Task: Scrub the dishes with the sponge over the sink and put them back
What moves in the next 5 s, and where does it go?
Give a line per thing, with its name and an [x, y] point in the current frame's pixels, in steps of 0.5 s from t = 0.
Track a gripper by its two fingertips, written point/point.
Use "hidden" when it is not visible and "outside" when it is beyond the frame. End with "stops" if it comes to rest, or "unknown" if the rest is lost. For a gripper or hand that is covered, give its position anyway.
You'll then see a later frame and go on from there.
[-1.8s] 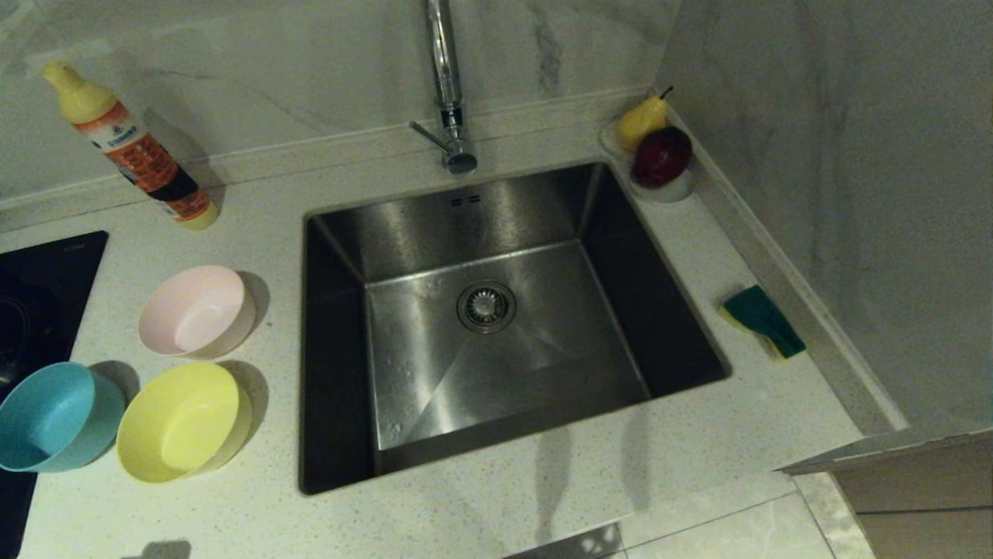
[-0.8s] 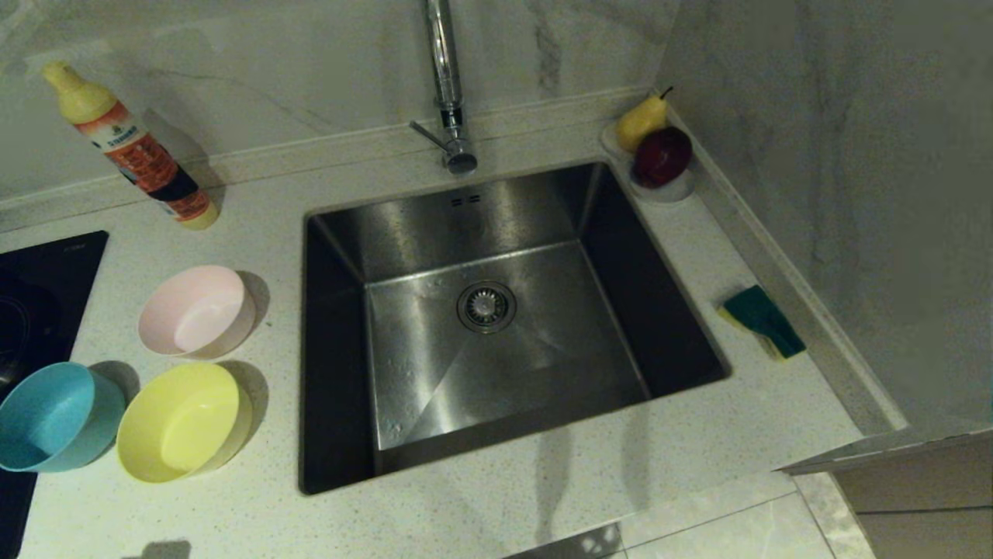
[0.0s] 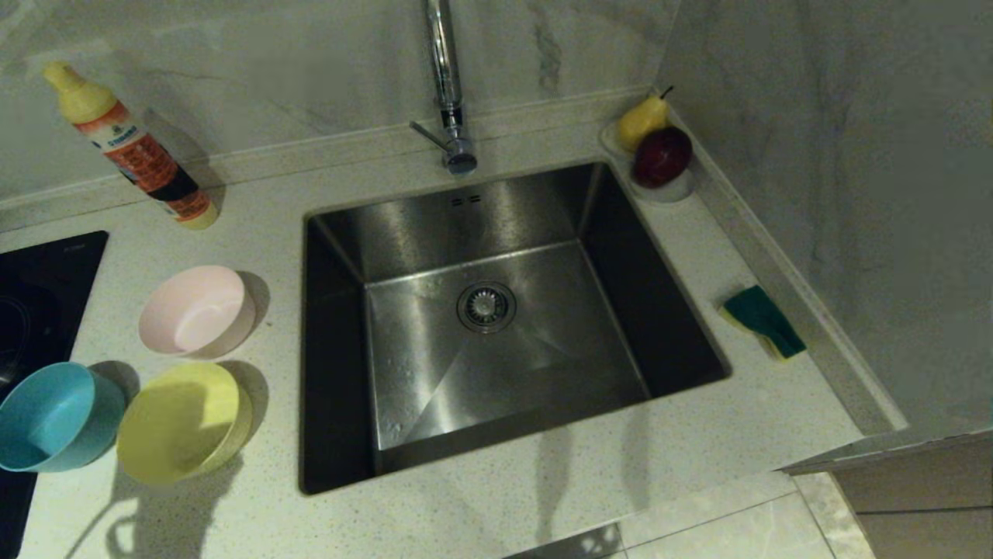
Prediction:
yellow and orange dish soap bottle: [135, 151] [135, 151] [135, 151] [135, 151] [135, 151] [135, 151] [135, 151] [135, 151] [134, 149] [127, 142] [111, 128]
robot's left gripper: outside outside [68, 167]/[69, 166] [118, 202]/[167, 188] [95, 216]/[173, 193] [96, 221]/[179, 194] [105, 213]/[185, 187] [112, 206]/[190, 181] [118, 200]/[194, 175] [139, 185]/[184, 170] [142, 178]/[178, 165]

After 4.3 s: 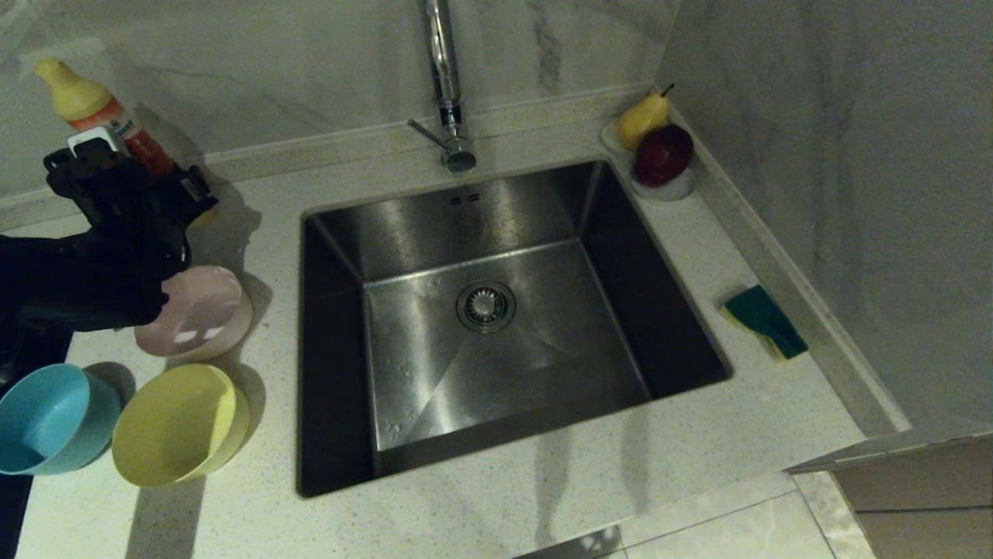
yellow and orange dish soap bottle: [132, 146] [116, 133] [101, 120] [67, 107] [32, 95] [8, 79] [22, 49] [37, 19] hidden hidden hidden
robot's left gripper: [128, 192]/[191, 171] [144, 180]/[180, 168] [118, 159]/[156, 145] [46, 111]/[94, 95] outside/[20, 38] outside/[1, 19] outside outside outside outside/[421, 15] [456, 20]/[506, 85]

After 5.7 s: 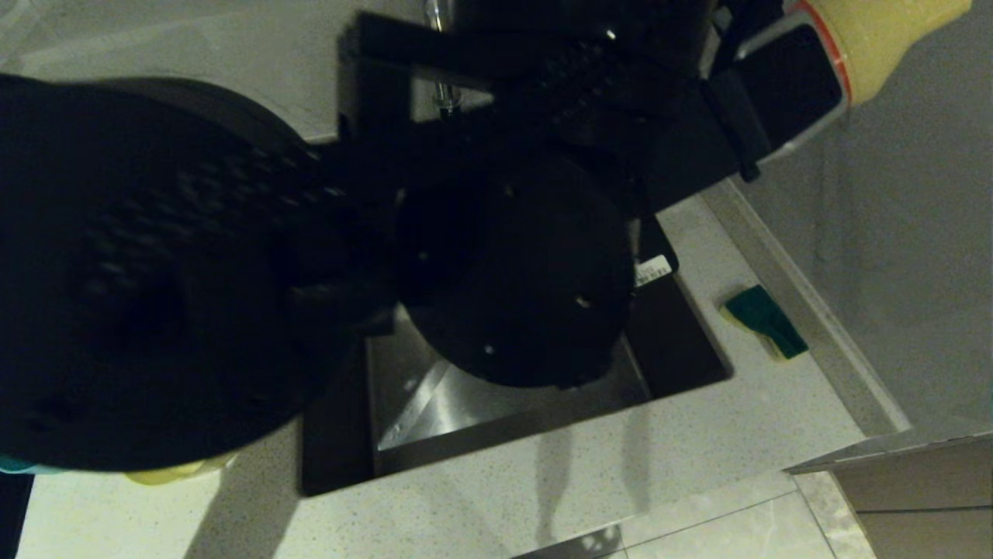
yellow and orange dish soap bottle: [745, 102] [752, 178] [759, 254] [763, 284] [756, 310] [739, 327] [731, 347] [719, 356] [709, 359] [691, 360] [688, 357]
robot's left gripper: [592, 148]/[625, 209] [650, 209]/[677, 261] [658, 249]/[678, 293] [676, 259]/[683, 304] [657, 273]/[658, 316] [649, 289]/[646, 331] [647, 312]/[642, 351] [640, 319]/[634, 358] [635, 320]/[628, 359] [619, 325]/[612, 363] [618, 322]/[609, 359]

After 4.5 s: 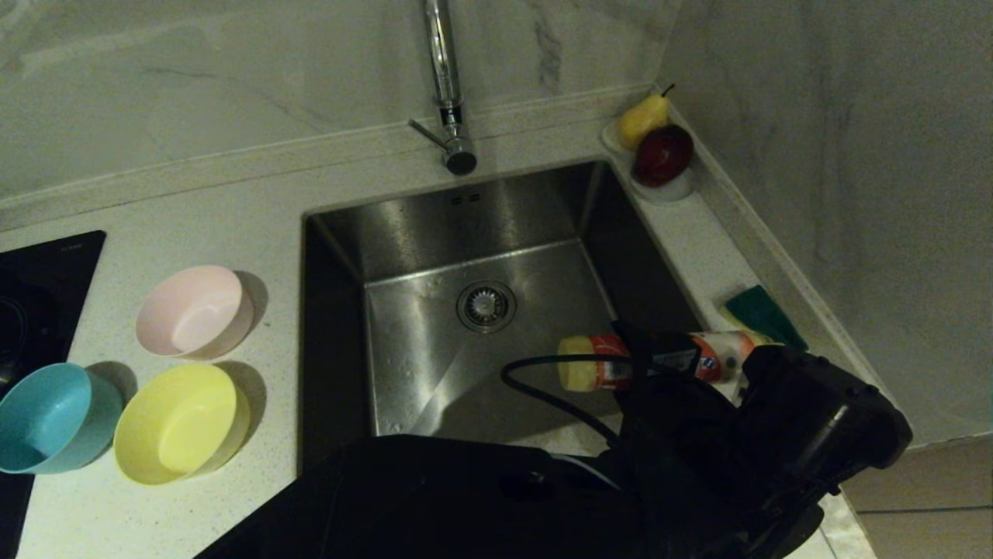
yellow and orange dish soap bottle: [689, 360] [688, 357] [687, 358] [679, 348] [668, 328] [664, 320] [664, 325] [663, 327] [658, 318] [653, 307] [649, 290]
robot's left gripper: [619, 325]/[612, 363] [617, 321]/[609, 359] [620, 322]/[611, 360] [617, 321]/[608, 358] [600, 296]/[599, 331] [611, 292]/[606, 326] [614, 296]/[607, 330] [613, 297]/[607, 331] [599, 285]/[596, 318] [596, 292]/[593, 324] [592, 271]/[595, 302]

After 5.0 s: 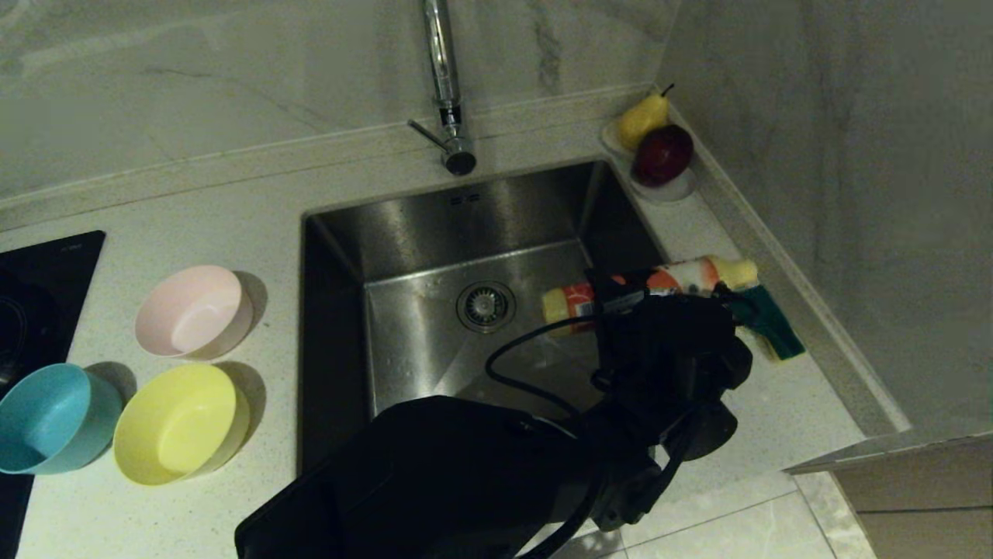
yellow and orange dish soap bottle: [649, 290] [652, 182] [655, 88] hidden hidden hidden hidden hidden hidden hidden hidden
robot's left gripper: [592, 271]/[595, 302] [581, 196]/[599, 229] [559, 93]/[601, 127] outside outside outside outside outside outside outside outside

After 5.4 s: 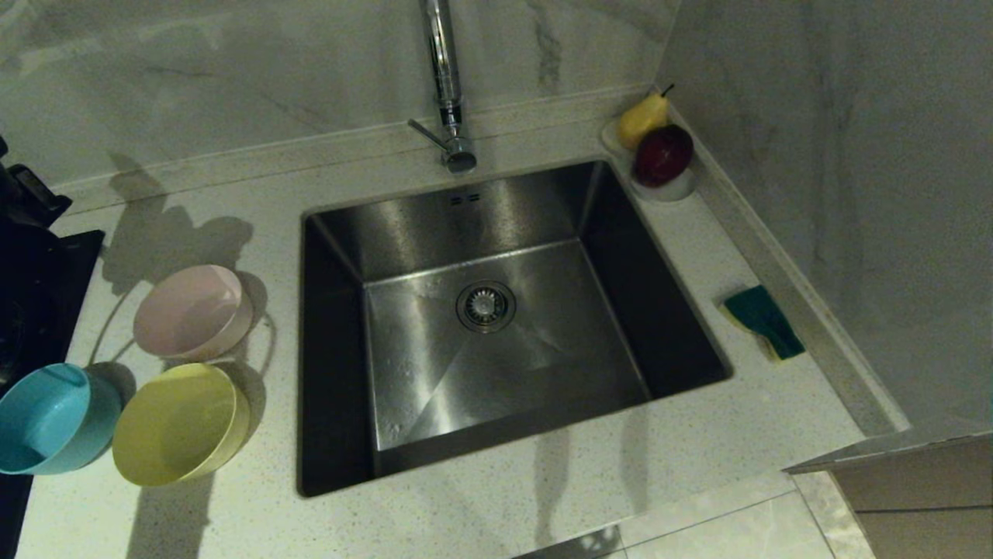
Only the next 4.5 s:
robot's left gripper: outside [6, 226]/[50, 203] [42, 233]/[82, 210] [57, 232]/[93, 209] [64, 223]/[99, 200] [71, 219]/[105, 196] [72, 220]/[106, 197] [52, 220]/[110, 183] outside/[46, 109] outside

